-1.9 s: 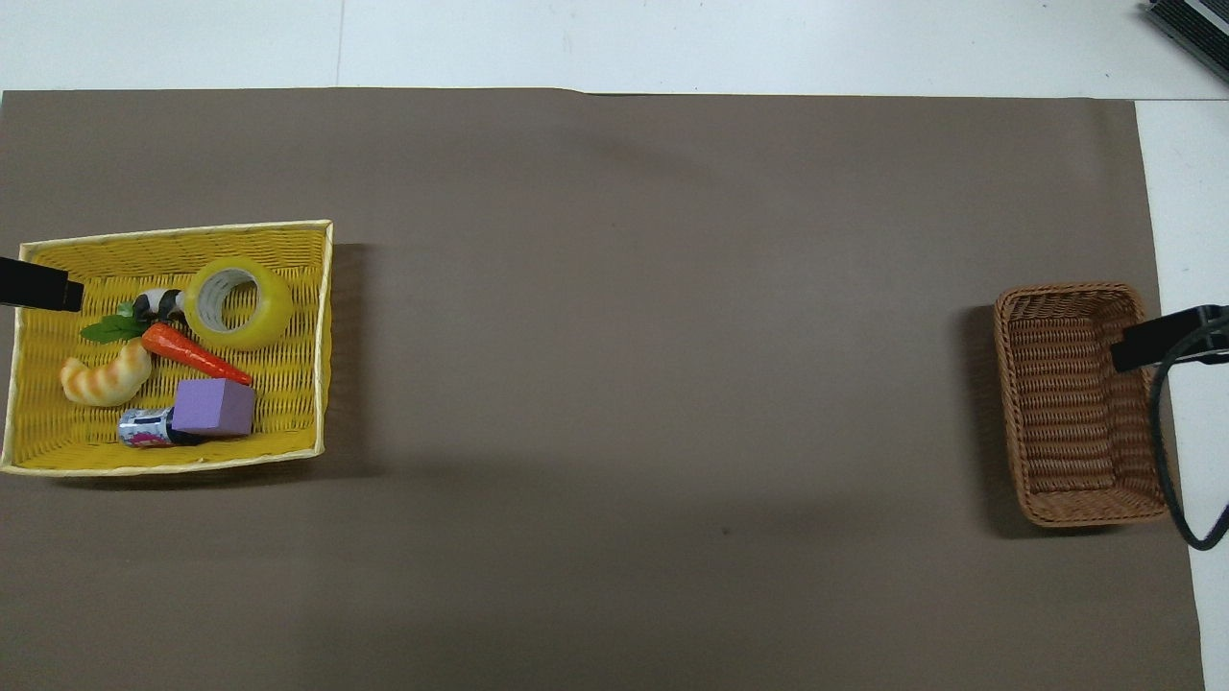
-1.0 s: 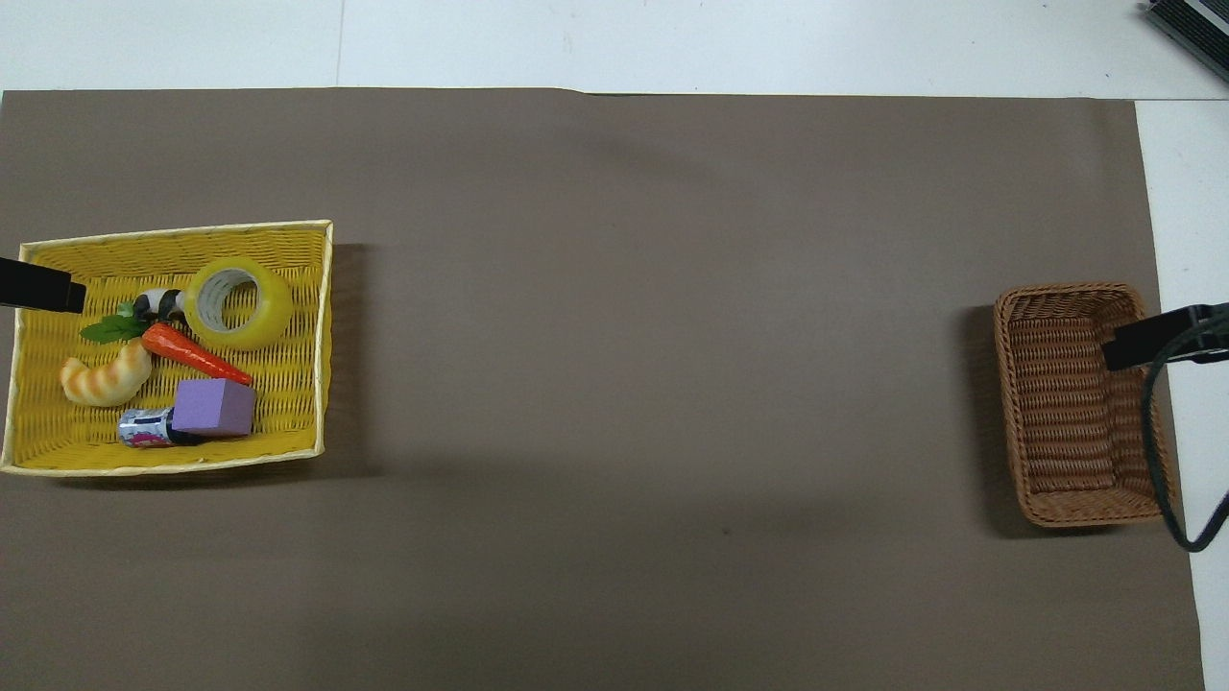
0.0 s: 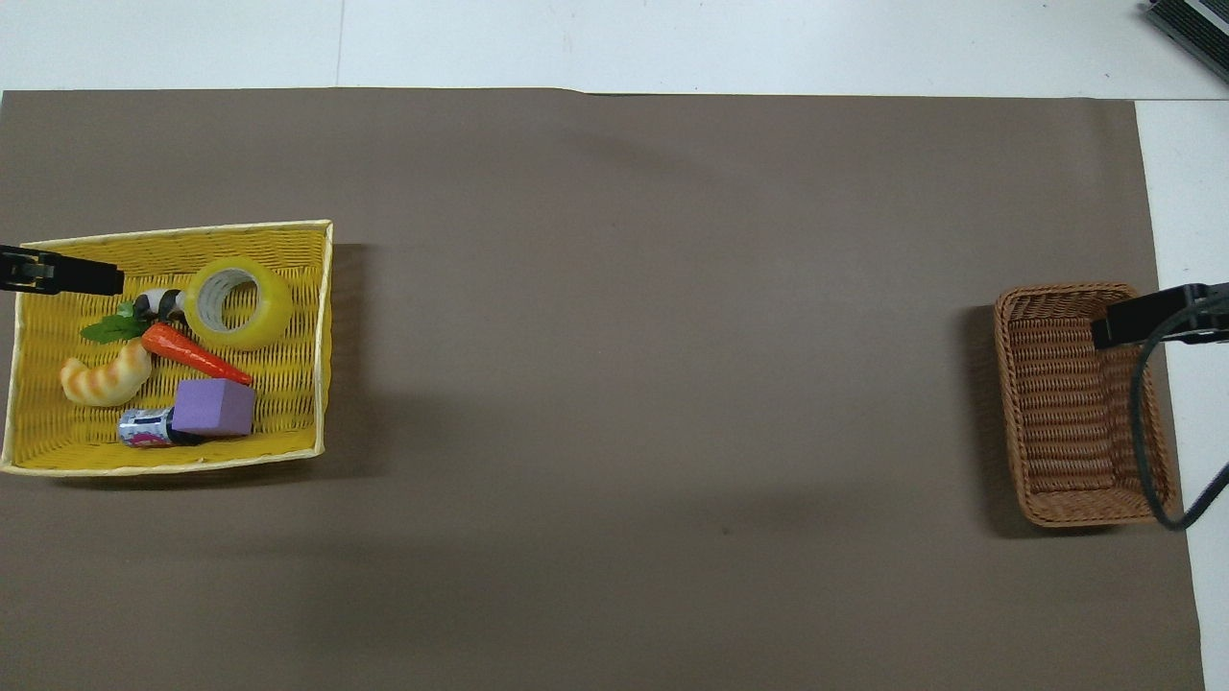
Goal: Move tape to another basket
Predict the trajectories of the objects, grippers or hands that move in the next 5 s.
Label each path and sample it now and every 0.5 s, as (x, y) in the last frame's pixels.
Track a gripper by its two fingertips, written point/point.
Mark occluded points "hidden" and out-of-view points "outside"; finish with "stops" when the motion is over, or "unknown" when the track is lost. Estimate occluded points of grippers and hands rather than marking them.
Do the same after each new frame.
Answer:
yellow tape roll: (238, 303) (238, 303) (238, 303) (239, 307) (241, 306) (249, 288) (332, 287) (464, 304) (552, 320) (575, 331) (585, 334)
robot's left gripper: (108, 279)/(9, 270) (170, 276)/(89, 270) (213, 288)/(142, 284) (219, 308)/(179, 306) (210, 307)/(194, 306) (195, 273)/(177, 272) (294, 276)/(276, 275) (438, 300)/(420, 299) (521, 317)/(503, 316) (543, 328)/(525, 328) (556, 334)/(538, 333)
robot's right gripper: (1217, 327)/(1103, 333) (1223, 335)/(1110, 340) (1224, 352)/(1111, 356) (1222, 372)/(1110, 376) (1194, 399)/(1087, 403) (1135, 415)/(1037, 420) (1053, 405)/(970, 407) (870, 347)/(813, 333) (793, 321)/(748, 309) (670, 348)/(617, 339) (644, 358)/(597, 349)

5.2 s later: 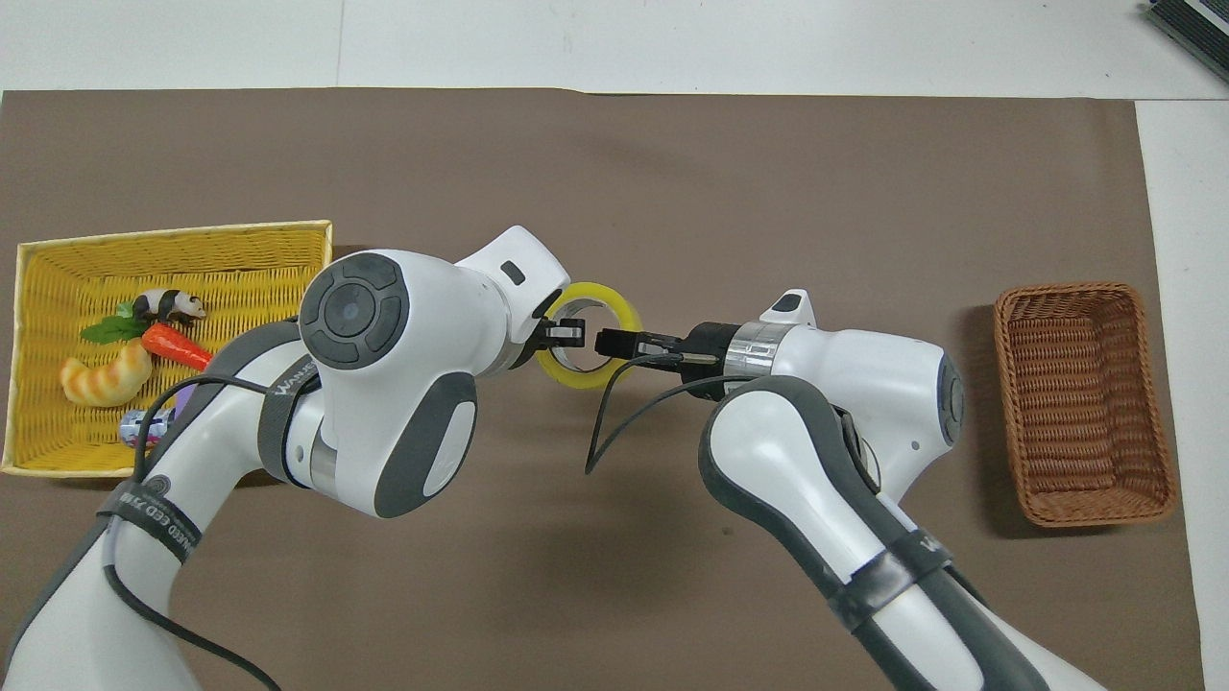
yellow tape roll: (588, 334) (589, 332) (593, 330) (605, 348) (722, 329) (817, 316) (950, 333) (1087, 381) (1107, 431) stops
robot's left gripper: (556, 332)/(538, 332) (565, 327)/(536, 327) (575, 320)/(500, 319) (504, 316)/(425, 309) (282, 270)/(186, 258) (137, 266)/(21, 252) (112, 274)/outside stops
robot's right gripper: (627, 348)/(596, 342) (614, 338)/(604, 336) (613, 338)/(609, 337) (612, 356)/(608, 355) (746, 340)/(741, 339) (841, 324)/(836, 323) (987, 336)/(981, 335) (1140, 391)/(1135, 391) (1181, 427)/(1128, 424) (1211, 395)/(1123, 393) (1184, 282)/(1088, 278)

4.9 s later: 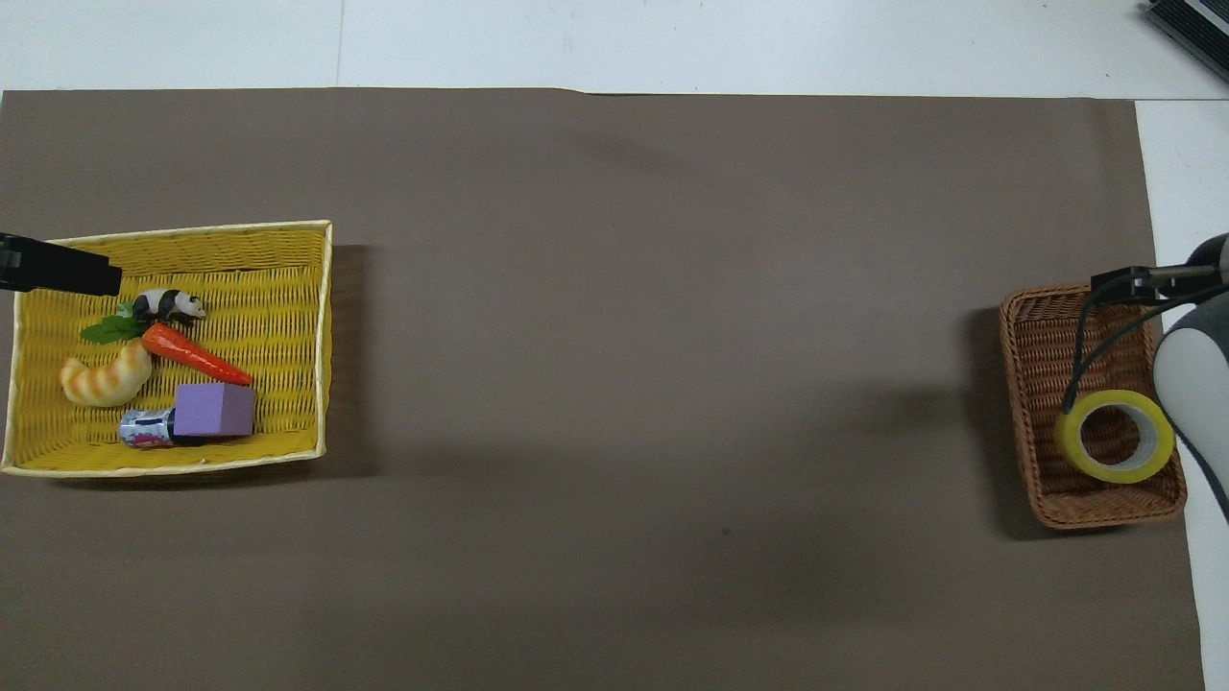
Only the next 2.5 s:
robot's right gripper: (1201, 291)/(1103, 291) (1153, 286)/(1049, 283) (1170, 311)/(1062, 306) (1175, 312)/(1067, 306) (1205, 319)/(1095, 309) (1211, 324)/(1100, 314)

